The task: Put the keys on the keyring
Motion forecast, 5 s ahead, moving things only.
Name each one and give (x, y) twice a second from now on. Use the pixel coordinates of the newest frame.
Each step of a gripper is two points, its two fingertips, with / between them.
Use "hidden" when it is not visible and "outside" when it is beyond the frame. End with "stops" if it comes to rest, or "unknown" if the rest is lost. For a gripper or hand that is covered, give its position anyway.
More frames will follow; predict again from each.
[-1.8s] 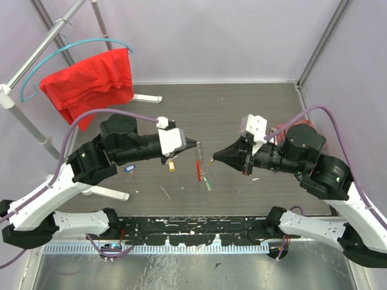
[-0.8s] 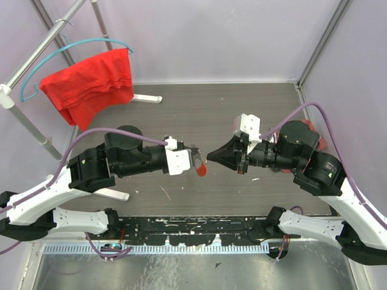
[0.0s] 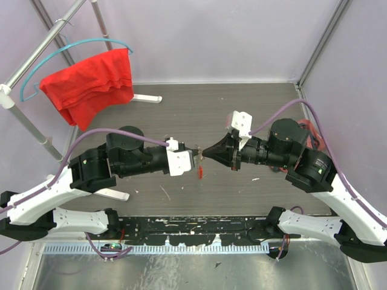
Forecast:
metal keyring with red grip: (200, 162) (203, 169) (200, 163) (199, 163) (202, 168) (200, 170) (199, 175) (198, 177) (195, 176) (199, 170) (200, 170)
key with green tag: hidden (196, 183) (202, 176) (200, 172) (196, 176) (200, 176) (198, 187) (196, 190) (196, 188) (200, 179) (201, 177)
key with yellow tag: (202, 156) (205, 156) (205, 155) (202, 156) (203, 157) (203, 162) (201, 165) (201, 166) (202, 166) (203, 163) (204, 162)
robot's left gripper: (199, 152)/(199, 152) (199, 152)/(199, 152) (200, 151)/(200, 151) (198, 151)/(198, 151) (199, 152)/(199, 152) (199, 156)/(199, 156) (199, 158)/(199, 158) (199, 159)/(199, 159) (199, 160)/(199, 160) (197, 148)/(199, 164) (201, 147)/(203, 161)
robot's right gripper: (203, 151)/(203, 151) (207, 149)/(207, 149) (207, 148)/(207, 148) (206, 146)/(208, 143) (212, 146)/(215, 137) (207, 159)/(208, 150) (203, 163)/(202, 152) (202, 161)/(201, 153) (200, 159)/(200, 158) (204, 152)/(204, 152) (205, 155)/(205, 155)

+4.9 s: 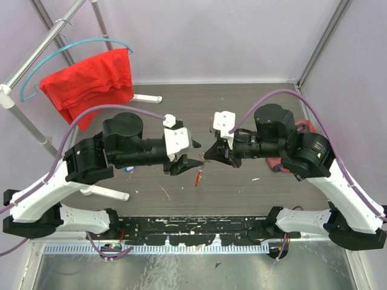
metal keyring with red grip: (200, 169) (203, 173) (203, 173) (204, 175) (204, 174) (199, 166) (191, 157) (195, 150) (198, 143) (206, 150) (204, 147)
key with green tag: (200, 176) (205, 182) (203, 181) (207, 183) (205, 181) (197, 172) (190, 169) (191, 156) (193, 144) (207, 173) (201, 162)
key with yellow tag: (204, 162) (205, 165) (204, 167) (206, 168) (205, 166) (199, 156) (192, 145) (198, 140) (203, 135) (207, 137) (207, 137)
robot's left gripper: (201, 147)/(204, 162) (203, 149)/(204, 160) (205, 156)/(206, 161) (205, 156)/(205, 159) (205, 157)/(205, 157) (197, 151)/(197, 151) (187, 136)/(187, 136) (192, 128)/(192, 128) (200, 127)/(200, 127) (203, 129)/(203, 129) (205, 128)/(205, 128)
robot's right gripper: (205, 155)/(205, 155) (206, 156)/(206, 156) (206, 157)/(206, 157) (206, 157)/(206, 157) (207, 158)/(207, 158) (210, 145)/(214, 137) (212, 121)/(216, 117) (214, 127)/(214, 121) (213, 129)/(214, 123) (212, 129)/(212, 124) (211, 130)/(211, 127)

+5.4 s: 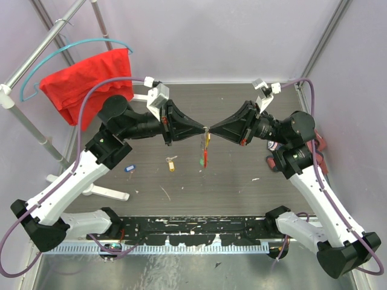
metal keyring with red grip: (205, 147) (201, 144) (200, 144) (198, 144) (203, 146) (208, 148) (208, 149) (207, 150) (204, 153) (200, 162) (197, 170)
key with green tag: (202, 161) (195, 151) (193, 153) (191, 155) (202, 158) (213, 162) (211, 162) (205, 162) (199, 165) (196, 178) (195, 187)
key with yellow tag: (208, 138) (207, 134) (205, 134) (204, 133) (206, 137) (209, 141) (210, 142) (210, 143) (209, 146) (205, 155) (201, 164)
robot's left gripper: (205, 129)/(205, 129) (204, 127)/(204, 127) (203, 126)/(203, 126) (203, 125)/(203, 125) (203, 127)/(203, 127) (207, 131)/(207, 131) (207, 129)/(207, 129) (208, 130)/(208, 130) (207, 127)/(207, 136) (202, 134)/(203, 146) (198, 144)/(199, 152)
robot's right gripper: (210, 129)/(210, 129) (210, 129)/(210, 129) (211, 130)/(211, 129) (205, 134)/(206, 132) (212, 135)/(214, 128) (210, 135)/(211, 129) (209, 135)/(209, 131) (209, 133)/(209, 133) (211, 135)/(211, 135) (206, 150)/(206, 150) (200, 154)/(200, 154)

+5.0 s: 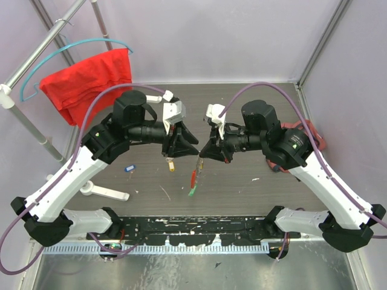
metal keyring with red grip: (197, 170) (198, 166) (201, 169) (199, 171) (197, 169) (200, 170) (200, 165) (194, 153) (197, 150) (201, 146) (200, 145)
key with green tag: (193, 190) (202, 170) (212, 167) (200, 186) (193, 175) (203, 173) (203, 179) (189, 171) (194, 162) (198, 152) (199, 153)
key with yellow tag: (201, 164) (202, 163) (203, 164) (204, 164) (203, 163) (204, 163) (201, 158) (195, 142) (199, 140) (202, 137) (202, 137)
robot's left gripper: (198, 143)/(199, 152) (202, 154)/(202, 157) (201, 152)/(202, 158) (198, 153)/(199, 156) (199, 153)/(199, 156) (201, 155)/(201, 155) (198, 149)/(198, 149) (191, 137)/(191, 137) (194, 129)/(194, 129) (198, 129)/(198, 129) (198, 129)/(198, 129)
robot's right gripper: (200, 154)/(200, 154) (201, 155)/(201, 155) (202, 155)/(202, 155) (202, 155)/(202, 155) (202, 155)/(202, 155) (202, 155)/(202, 155) (203, 151)/(206, 143) (208, 131)/(212, 128) (206, 129)/(207, 126) stops

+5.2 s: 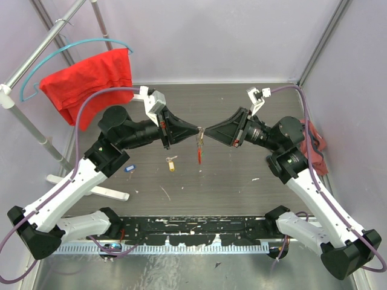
metal keyring with red grip: (200, 145) (199, 147) (198, 146) (197, 145) (195, 144) (196, 144) (197, 145) (199, 146) (200, 147) (198, 153) (191, 165)
key with green tag: (199, 154) (197, 164) (198, 162) (196, 160) (196, 158) (194, 157) (195, 158) (199, 157) (202, 159) (195, 167) (186, 178)
key with yellow tag: (201, 137) (201, 140) (202, 136) (200, 135) (197, 136) (199, 136) (201, 138) (202, 140) (204, 140) (203, 147) (195, 159)
robot's left gripper: (198, 129)/(198, 129) (198, 129)/(198, 129) (197, 128)/(197, 128) (196, 126)/(196, 126) (197, 125)/(197, 125) (197, 124)/(197, 124) (199, 124)/(199, 124) (201, 125)/(201, 125) (201, 125)/(201, 126) (192, 127)/(195, 141) (188, 139)/(189, 147)
robot's right gripper: (205, 131)/(205, 130) (203, 132)/(203, 132) (203, 131)/(204, 131) (204, 131)/(204, 130) (199, 133)/(199, 133) (203, 133)/(205, 129) (202, 134)/(204, 127) (202, 133)/(202, 128) (202, 130)/(202, 130) (200, 140)/(200, 140) (195, 150)/(195, 150)

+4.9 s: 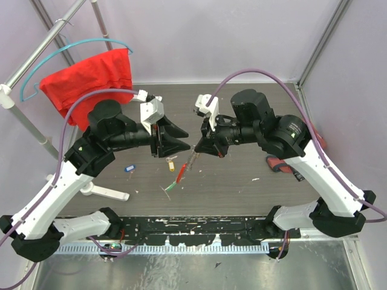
metal keyring with red grip: (187, 165) (198, 167) (195, 170) (191, 171) (191, 164) (194, 155) (195, 151) (193, 150) (193, 152) (194, 152) (197, 152)
key with green tag: (172, 185) (207, 167) (187, 183) (182, 188) (181, 183) (185, 165) (191, 156) (195, 157) (191, 166) (188, 169) (185, 164)
key with yellow tag: (193, 159) (197, 161) (198, 164) (199, 159) (198, 149) (198, 143) (199, 141) stops
robot's left gripper: (189, 136)/(191, 146) (191, 144)/(191, 151) (196, 152)/(196, 154) (196, 152)/(196, 152) (193, 144)/(193, 144) (193, 136)/(193, 136) (195, 133)/(195, 133) stops
robot's right gripper: (196, 149)/(196, 149) (197, 155)/(197, 155) (197, 155)/(197, 155) (197, 156)/(200, 148) (205, 137)/(212, 128) (205, 134)/(207, 127) (205, 133)/(206, 128) (205, 134)/(205, 130) (204, 133)/(204, 131) stops

